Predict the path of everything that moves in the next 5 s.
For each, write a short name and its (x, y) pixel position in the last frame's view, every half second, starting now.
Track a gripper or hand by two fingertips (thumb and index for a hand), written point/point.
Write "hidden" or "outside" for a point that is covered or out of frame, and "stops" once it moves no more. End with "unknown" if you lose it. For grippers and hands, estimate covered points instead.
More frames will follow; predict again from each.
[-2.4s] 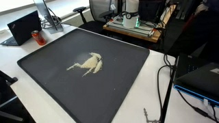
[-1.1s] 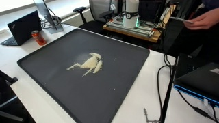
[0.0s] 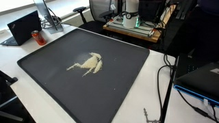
white scraper with markers: hidden hidden hidden hidden hidden hidden (101, 0) (89, 15) (89, 35) (85, 46) (83, 49)
gripper: outside outside outside outside outside outside outside (91, 19)/(91, 19) (92, 37)/(93, 38) (89, 47)/(89, 48) (87, 49)/(87, 50)

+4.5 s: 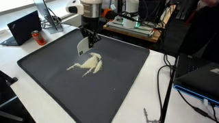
white scraper with markers: (86, 46) (83, 48) (87, 55) (90, 65) (93, 68) (96, 64) (94, 52) (90, 44) (87, 41) (84, 37) (80, 36)
gripper: (89, 47)/(90, 47) (87, 49)/(88, 50) (91, 54)/(92, 55) (94, 65)/(94, 65) (94, 67)/(95, 67) (101, 66)/(102, 66) (98, 53)/(99, 53) (93, 43)/(93, 44) (92, 43)/(92, 43) (89, 40)/(89, 40) (85, 38)/(85, 38)

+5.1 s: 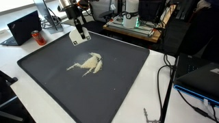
white scraper with markers: (80, 36) (75, 39) (70, 39) (70, 39) (68, 37) (60, 34) (60, 34) (60, 33) (64, 33) (69, 39) (70, 47)
gripper: (84, 39)/(84, 39) (79, 42)/(79, 42) (75, 42)/(74, 42) (74, 42)/(74, 42) (72, 40)/(72, 41) (64, 38)/(64, 38) (63, 37)/(63, 38) (66, 36)/(66, 36) (70, 35)/(70, 35) (75, 39)/(75, 39) (75, 48)/(76, 48)

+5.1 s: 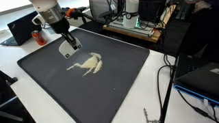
white scraper with markers: (70, 48) (67, 48) (66, 50) (66, 51) (71, 50) (77, 46) (81, 41) (83, 35) (83, 30) (86, 29) (87, 30)
human hand: (192, 1)/(187, 2) (178, 1)/(173, 2) outside outside outside outside outside outside outside outside outside
gripper: (75, 48)/(76, 49) (73, 49)/(73, 49) (71, 51)/(71, 51) (72, 53)/(72, 53) (77, 52)/(77, 51) (81, 47)/(81, 47) (86, 43)/(86, 43) (87, 38)/(87, 38) (87, 33)/(87, 33) (89, 33)/(90, 33) (90, 33)/(91, 33)

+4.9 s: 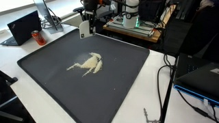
white scraper with markers: (87, 29) (89, 31) (90, 39) (90, 47) (90, 54) (90, 57) (90, 60) (90, 59) (88, 58) (85, 57) (83, 55)
human hand: outside outside outside outside outside outside (204, 2)/(199, 6) (199, 2)/(194, 6) (195, 2)/(189, 5) (192, 1)/(187, 5) outside
gripper: (90, 33)/(91, 33) (92, 35)/(93, 35) (95, 41)/(95, 41) (94, 50)/(95, 50) (94, 54)/(95, 55) (93, 57)/(93, 57) (92, 59)/(92, 59) (91, 59)/(92, 59) (89, 58)/(90, 58) (87, 56)/(88, 57) (86, 55)/(86, 55)

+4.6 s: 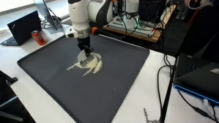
white scraper with markers: (85, 56) (82, 54) (80, 51) (82, 43) (91, 40) (95, 41) (101, 42) (106, 43) (106, 51) (107, 59) (112, 63)
gripper: (87, 56)/(87, 56) (85, 55)/(86, 55) (83, 52)/(84, 52) (83, 44)/(84, 44) (92, 41)/(92, 41) (98, 43)/(98, 43) (96, 40)/(97, 40) (105, 40)/(105, 41) (104, 48)/(105, 49) (104, 56)/(104, 56) (108, 60)/(108, 60)

